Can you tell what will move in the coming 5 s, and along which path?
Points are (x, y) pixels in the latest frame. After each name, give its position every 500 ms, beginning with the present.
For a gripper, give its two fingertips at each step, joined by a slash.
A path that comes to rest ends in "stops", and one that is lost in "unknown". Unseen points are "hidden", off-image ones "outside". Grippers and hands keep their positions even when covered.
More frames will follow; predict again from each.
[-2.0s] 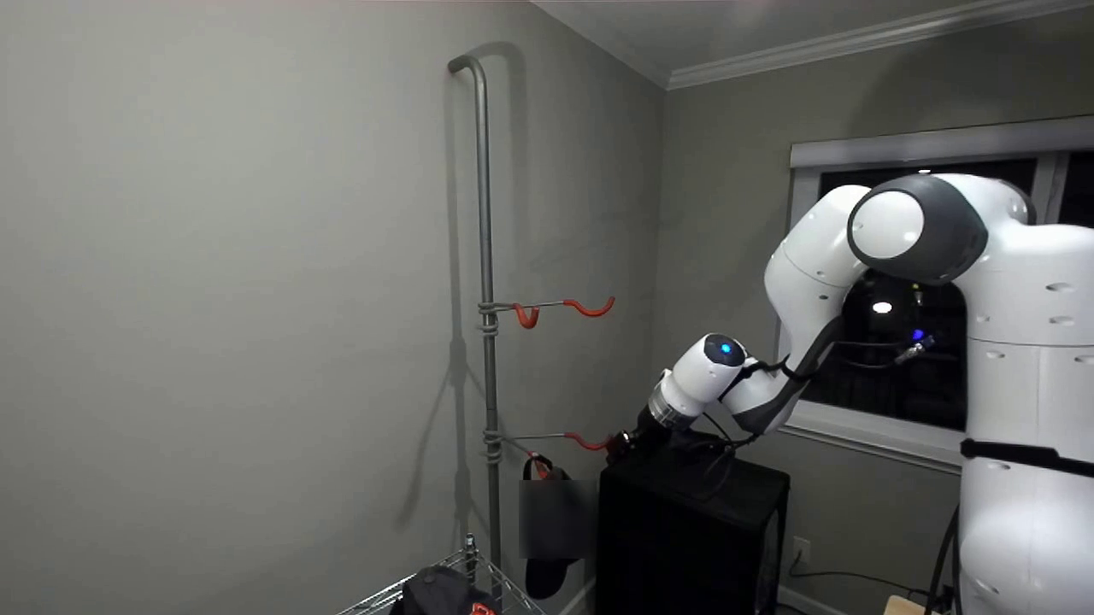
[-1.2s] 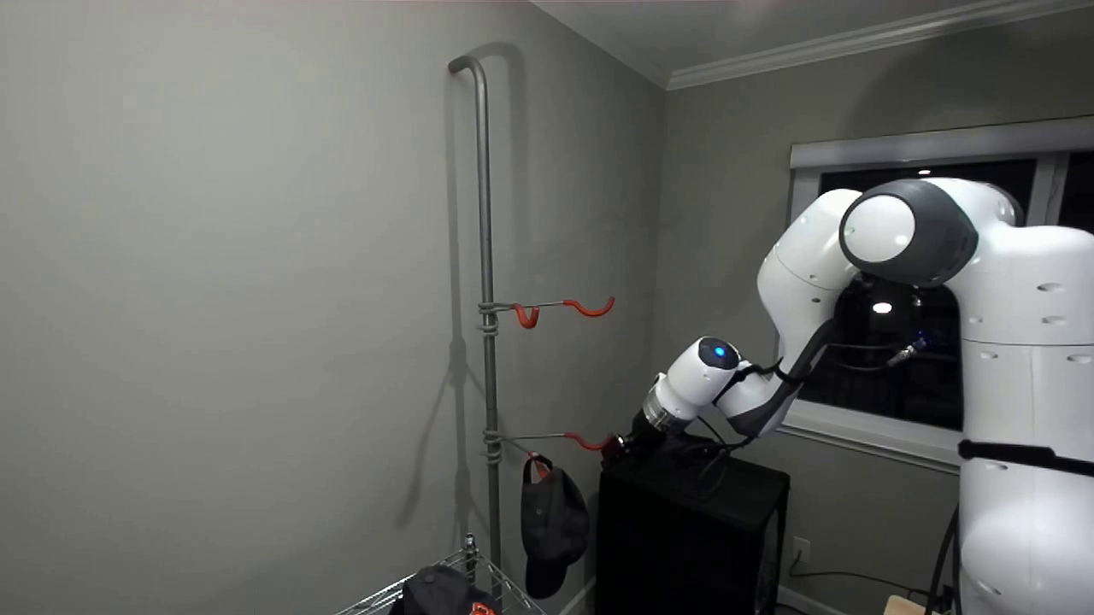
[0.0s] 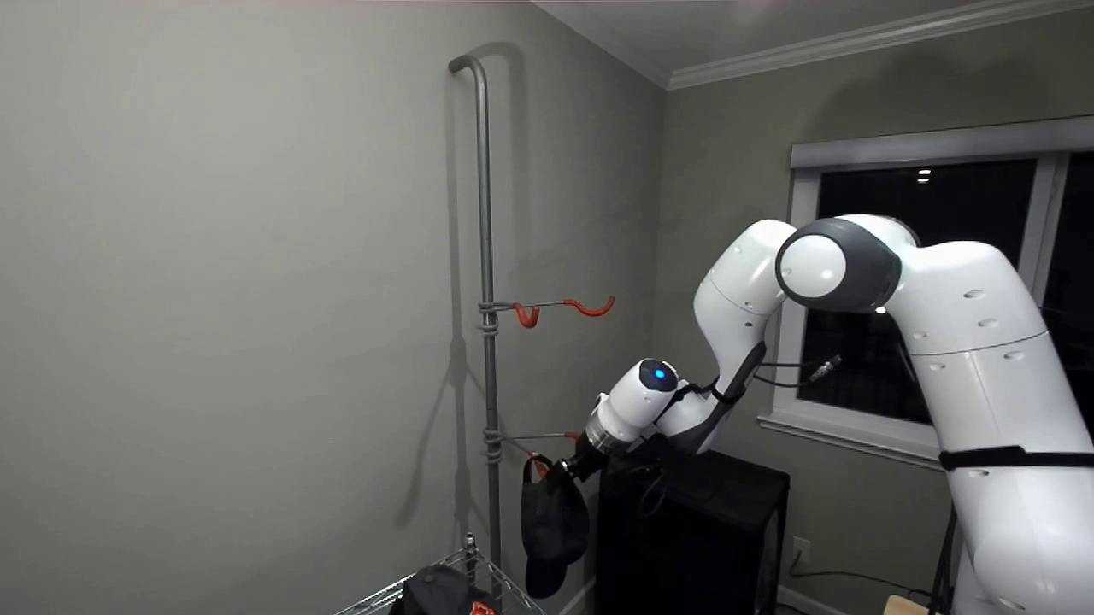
gripper: (580, 480)/(550, 491) (569, 491)/(538, 503) (566, 497)/(536, 510) (552, 500)/(536, 507) (545, 501)/(544, 501) (535, 473)/(534, 473) (545, 466)/(544, 466) (556, 473)/(554, 474) (571, 475)/(557, 482) (573, 485)/(546, 498) (569, 495)/(543, 508)

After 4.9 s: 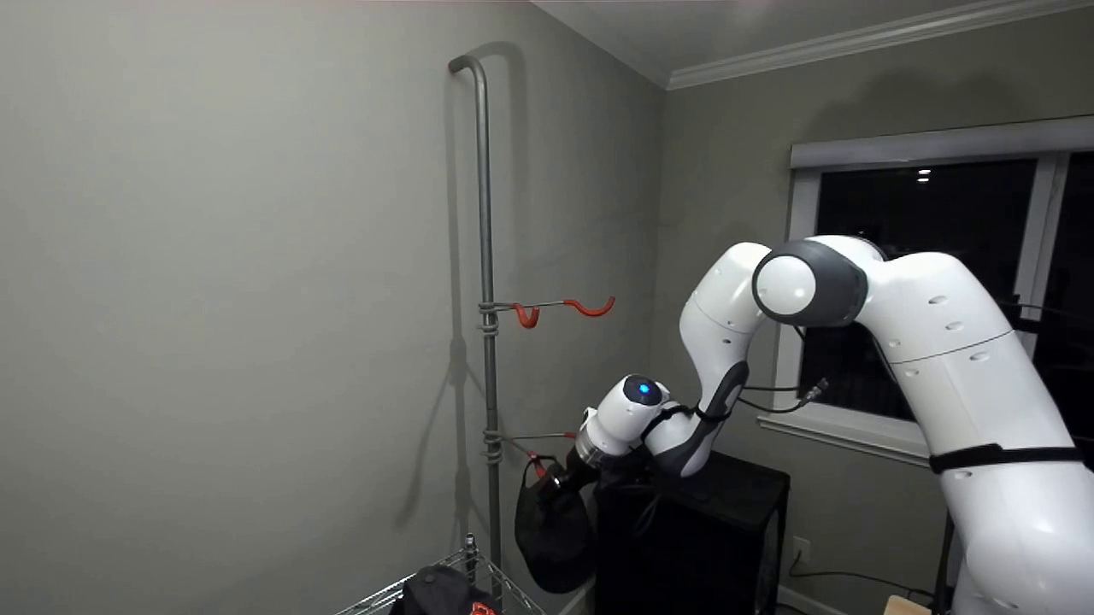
black mesh baseball cap: (554, 528) (533, 528) (543, 525) (544, 527) (544, 531) (545, 530) (545, 530) (545, 530) (547, 528) (536, 525) (531, 524)
gripper: (572, 492)/(543, 506) (562, 498)/(545, 507) (557, 493)/(554, 494) (557, 481)/(556, 482) (564, 485)/(563, 486) (583, 466)/(572, 473) (592, 463)/(569, 477) (590, 484)/(565, 502) (569, 487)/(545, 506) (561, 506)/(548, 516) (555, 505)/(554, 506)

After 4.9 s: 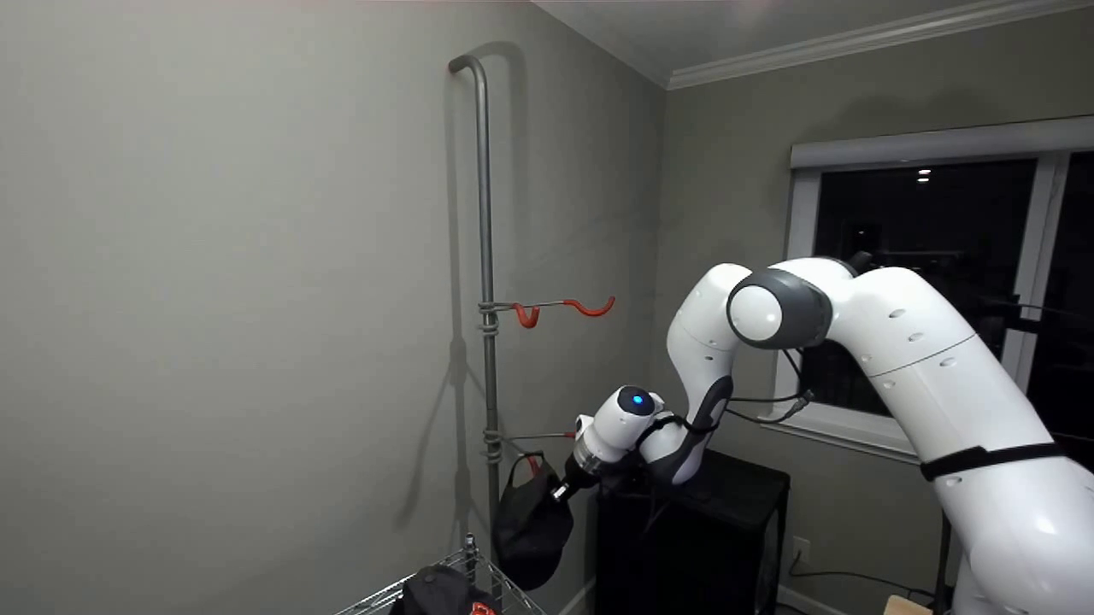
black mesh baseball cap: (532, 524) (531, 523) (544, 504) (547, 522) (536, 516) (528, 535) (519, 538) (509, 512) (498, 487) (506, 481) (527, 489)
gripper: (556, 505)/(554, 507) (553, 497)/(552, 498) (564, 478)/(562, 480) (566, 489)/(565, 490) (552, 488)/(551, 489) (550, 481)/(549, 482) (541, 524)/(541, 526) (533, 502)/(532, 505) (522, 439)/(521, 441) (526, 404)/(525, 406) (537, 414)/(536, 416)

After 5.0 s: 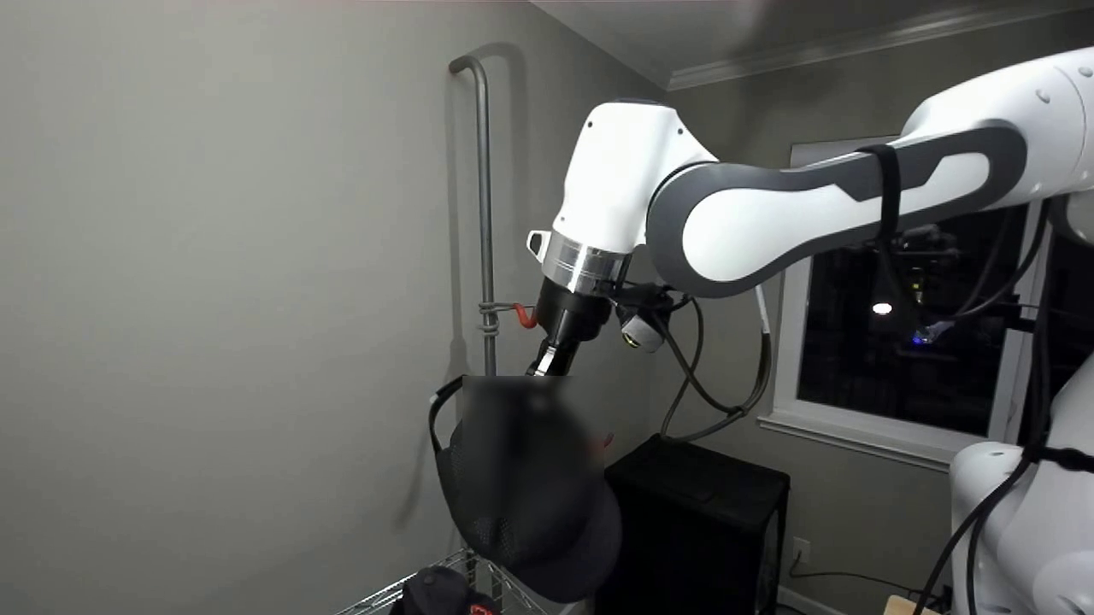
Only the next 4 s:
black mesh baseball cap: (527, 489) (512, 527) (493, 549) (452, 562) (433, 565) (435, 590) (429, 601) stops
gripper: (537, 414)/(536, 416) (516, 467)/(515, 469) (505, 502)/(504, 504) (463, 511)/(462, 513) (447, 505)/(446, 506) (449, 537)/(447, 539) (447, 547)/(443, 554) (455, 531)/(437, 556) (451, 505)/(422, 545)

